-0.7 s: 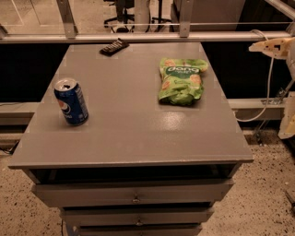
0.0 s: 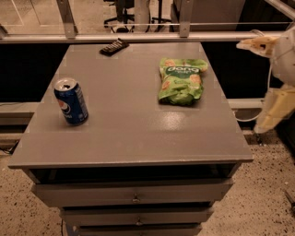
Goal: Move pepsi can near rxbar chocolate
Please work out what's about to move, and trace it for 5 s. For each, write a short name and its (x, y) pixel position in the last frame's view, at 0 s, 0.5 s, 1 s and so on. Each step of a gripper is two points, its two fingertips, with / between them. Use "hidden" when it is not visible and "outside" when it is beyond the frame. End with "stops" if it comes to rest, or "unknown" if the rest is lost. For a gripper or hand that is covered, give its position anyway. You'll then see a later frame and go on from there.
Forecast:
blue Pepsi can: (71, 102) (71, 102) (71, 102) (71, 102) (71, 102) (71, 102) (71, 102) (72, 100) (73, 94) (87, 90) (95, 88)
robot gripper with cream fingers: (237, 46)/(257, 131) (205, 42)/(219, 121) (173, 39)/(180, 111) (148, 44)/(145, 111) (113, 55)/(103, 112) (101, 63)/(88, 115) (88, 71)/(74, 117) (79, 77)/(63, 114) (75, 78)/(62, 101) (89, 75)/(76, 97) (97, 73)/(84, 95)

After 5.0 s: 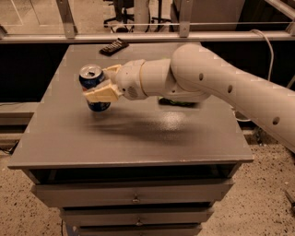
blue Pepsi can: (95, 88) (98, 79) (104, 64) (110, 46) (116, 28) (119, 28) (119, 33) (118, 36) (120, 36) (123, 38) (124, 40)
robot gripper with cream fingers: (97, 73)/(84, 95) (101, 65)/(88, 87) (106, 50)/(94, 71) (112, 33)/(100, 52) (117, 16)/(106, 32) (120, 16)/(110, 32) (120, 21)/(109, 36) (119, 26)/(108, 39) (121, 26)/(110, 39) (124, 26)/(110, 41) (126, 25)/(106, 52)

